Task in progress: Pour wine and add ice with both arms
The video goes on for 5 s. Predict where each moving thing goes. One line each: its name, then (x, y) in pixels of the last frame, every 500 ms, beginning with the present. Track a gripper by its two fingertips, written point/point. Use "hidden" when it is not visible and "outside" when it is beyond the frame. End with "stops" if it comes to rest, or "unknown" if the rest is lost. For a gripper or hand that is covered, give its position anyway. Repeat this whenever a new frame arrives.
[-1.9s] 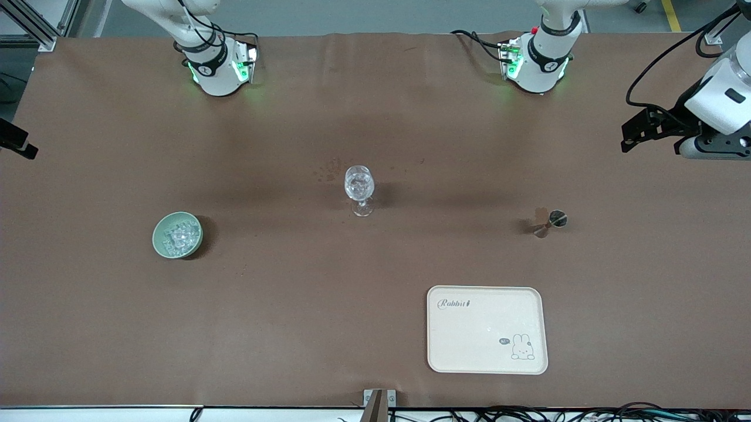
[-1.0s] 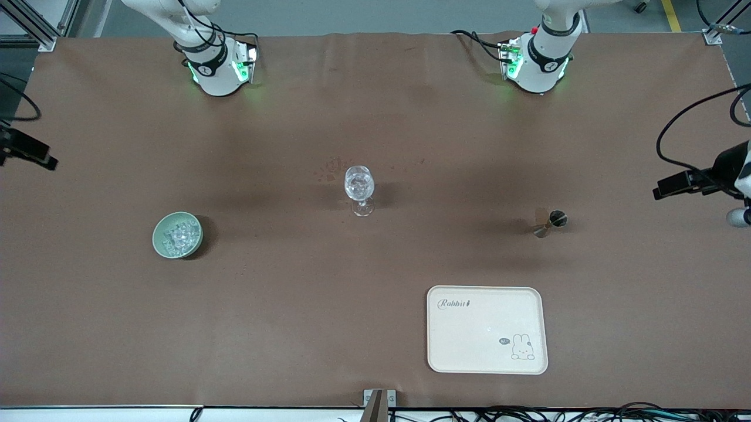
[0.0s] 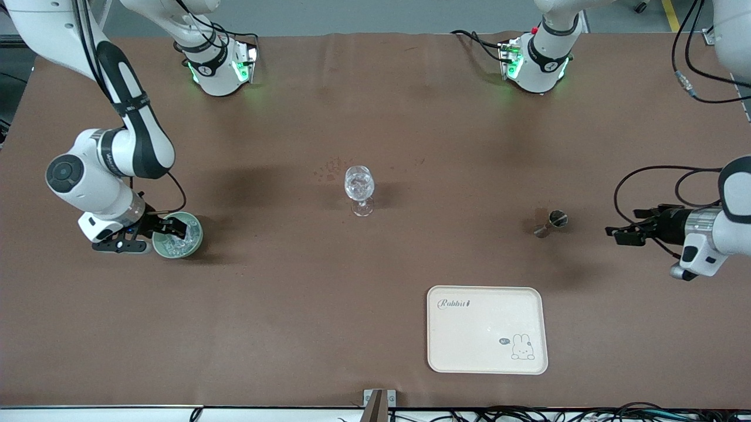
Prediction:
metal jigger: (550, 224) (550, 224) (550, 224) (550, 224) (550, 224) (549, 223) (548, 223) (546, 221) (537, 221) (521, 224) (479, 222)
clear ice cube: (183, 237) (183, 237) (183, 237) (183, 237) (183, 237) (182, 237) (158, 237) (92, 212) (39, 183) (17, 167) (29, 164)
robot's left gripper: (608, 230)/(634, 214) (586, 239)/(600, 216) (561, 242)/(570, 217) (550, 237)/(557, 213) (545, 233)/(552, 213) (543, 231)/(549, 213) (542, 228)/(547, 216) (541, 223)/(544, 217) (535, 226)/(537, 219) (512, 228)/(514, 221) (472, 228)/(475, 221)
robot's right gripper: (151, 234)/(182, 235) (164, 234)/(184, 235) (167, 233)/(185, 234) (171, 234)/(184, 234) (172, 234)/(184, 234) (174, 235)/(181, 235) (160, 233)/(168, 233) (86, 209)/(96, 211) (15, 160)/(27, 162) (15, 162)/(27, 165) (28, 159)/(39, 161)

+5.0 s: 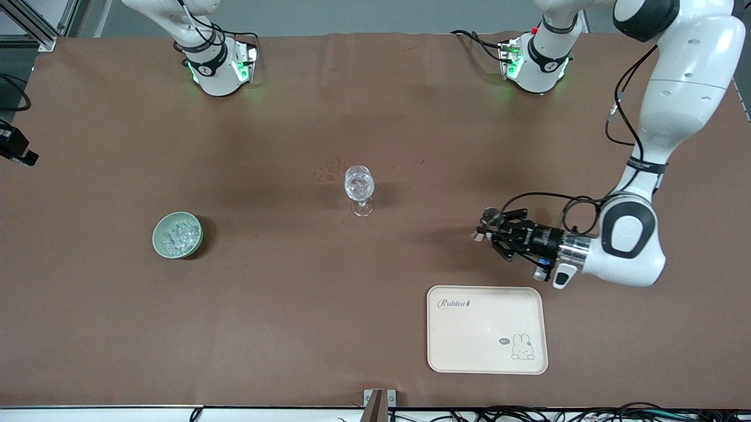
metal jigger: (485, 224) (423, 206) (396, 185) (377, 170) (370, 167) (368, 167) (367, 168) (366, 170) (368, 174) stops
robot's left gripper: (477, 228)/(480, 221) (420, 214)/(422, 206) (394, 189)/(397, 181) (383, 178)/(386, 171) (380, 178)/(383, 171) (380, 179)/(383, 172) (379, 177)/(381, 170) (383, 181)/(385, 174) (385, 182)/(387, 175) stops

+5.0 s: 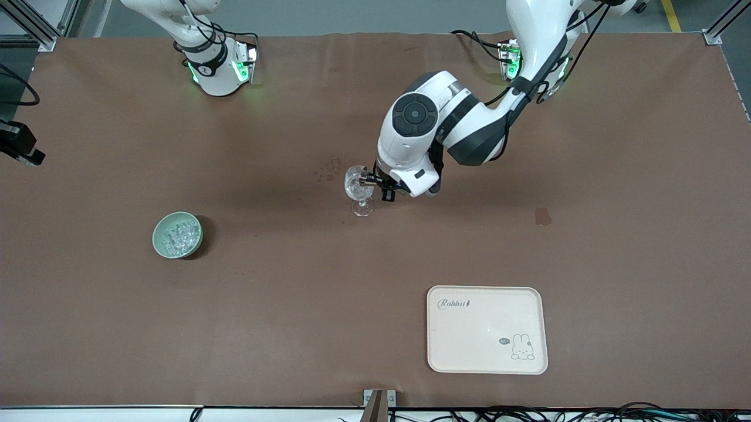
metal jigger: (368, 178) (368, 178) (367, 178) (370, 182) (372, 186) (436, 235) (494, 284) (521, 315) stops
clear ice cube: (35, 163) (35, 163) (35, 163) (42, 163) (50, 164) (151, 156) (268, 162) (355, 184) stops
robot's left gripper: (385, 188)/(386, 180) (385, 188)/(386, 181) (385, 188)/(386, 181) (385, 187)/(386, 180) (384, 189)/(384, 181) (433, 241)/(433, 232) (508, 296)/(507, 287) (516, 323)/(513, 315) (519, 326)/(516, 318) (522, 330)/(514, 314) (560, 331)/(551, 298)
robot's right gripper: (32, 158)/(44, 160) (33, 158)/(44, 160) (33, 158)/(44, 160) (33, 158)/(44, 160) (38, 159)/(49, 160) (145, 149)/(155, 152) (281, 155)/(291, 158) (339, 181)/(347, 184) (345, 175)/(353, 178) (349, 171)/(358, 174) (354, 171)/(362, 173)

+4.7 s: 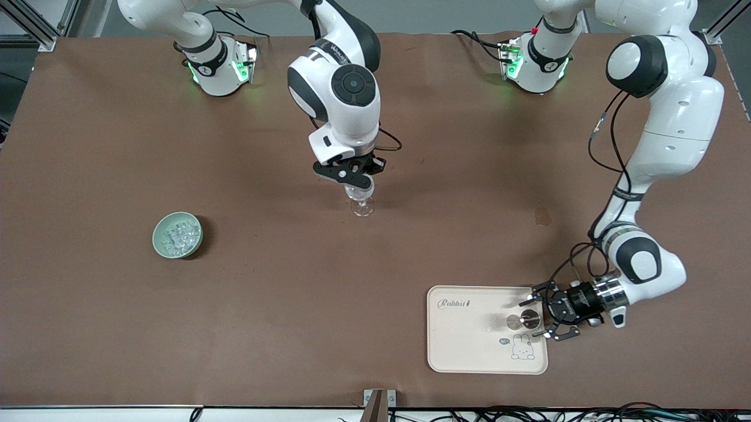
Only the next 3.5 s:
robot's left gripper: (534, 335)/(522, 307) (579, 314)/(578, 282) (606, 270)/(620, 240) (636, 231)/(677, 220) (662, 181)/(718, 177) (662, 132)/(716, 127) (637, 126)/(689, 125) (622, 123)/(674, 126)
robot's right gripper: (353, 171)/(361, 173) (353, 171)/(361, 174) (349, 171)/(363, 176) (313, 175)/(346, 187) (159, 154)/(201, 172) outside/(49, 166) outside/(36, 161) outside/(40, 161)

